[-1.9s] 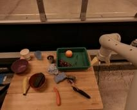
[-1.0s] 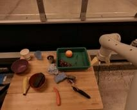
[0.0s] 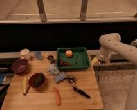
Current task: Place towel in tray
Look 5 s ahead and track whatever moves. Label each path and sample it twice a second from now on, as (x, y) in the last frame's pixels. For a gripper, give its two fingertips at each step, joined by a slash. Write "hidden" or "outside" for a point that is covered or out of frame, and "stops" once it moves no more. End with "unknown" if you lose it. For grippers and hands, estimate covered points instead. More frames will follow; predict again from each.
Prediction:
robot's right gripper: (92, 66)/(105, 65) (88, 66)/(102, 64) (75, 66)/(87, 61) (62, 70)/(73, 61) (62, 70)/(73, 61) (54, 69)/(63, 58) (43, 69)/(51, 57) (43, 70)/(50, 58) (44, 74)/(51, 63) (43, 74)/(49, 63) (43, 75)/(48, 64)

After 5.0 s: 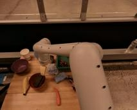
crumpled grey towel: (53, 69) (53, 69) (53, 69) (53, 69) (53, 69) (53, 70) (53, 70) (53, 70) (53, 69) (55, 63) (68, 61)
dark red bowl: (37, 81) (37, 81) (37, 81) (35, 82) (34, 82) stops
black rectangular eraser: (39, 80) (39, 80) (38, 79) (37, 81) (36, 81) stops
robot's right gripper: (43, 75)/(48, 64) (46, 76)/(52, 65) (46, 77)/(51, 67) (48, 77)/(53, 66) (48, 76)/(53, 65) (48, 77)/(53, 67) (47, 78)/(52, 68) (48, 75)/(50, 70) (50, 71)/(50, 70) (53, 60)/(54, 60) (67, 56)/(68, 56)

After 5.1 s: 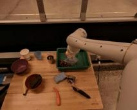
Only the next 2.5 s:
crumpled grey towel: (71, 61) (86, 60) (81, 59) (76, 58) (75, 58) (77, 61)
robot's right gripper: (70, 56)/(71, 56) (84, 56)/(85, 56) (85, 55)/(86, 55) (73, 56)/(77, 55) (69, 57)/(80, 53) (73, 56)/(84, 52)

